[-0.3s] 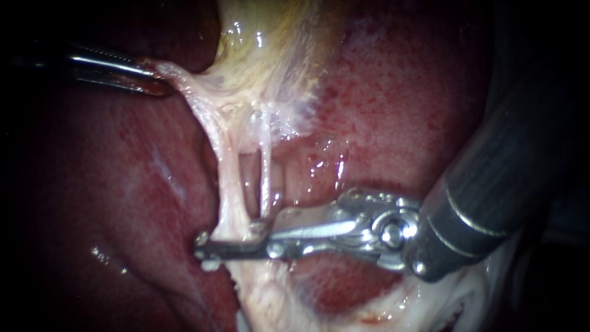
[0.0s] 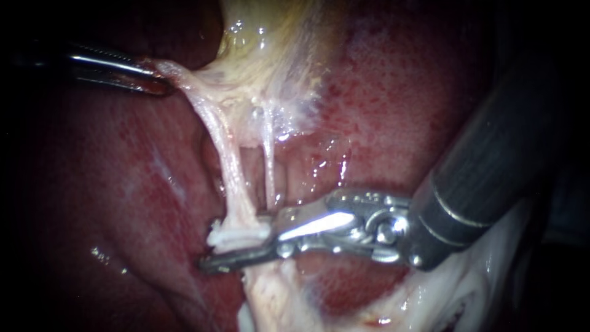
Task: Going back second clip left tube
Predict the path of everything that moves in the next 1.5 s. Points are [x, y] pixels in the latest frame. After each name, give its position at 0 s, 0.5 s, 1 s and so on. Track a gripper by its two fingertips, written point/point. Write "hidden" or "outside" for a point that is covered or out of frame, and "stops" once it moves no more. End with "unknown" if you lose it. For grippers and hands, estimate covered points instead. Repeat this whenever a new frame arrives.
left gripper: [175, 72]/[172, 89] [173, 73]/[171, 90] [180, 79]/[177, 95] [187, 85]/[183, 101]
right gripper: [201, 265]/[217, 226] [249, 247]/[257, 194] [307, 233]/[311, 175] [364, 219]/[364, 157]

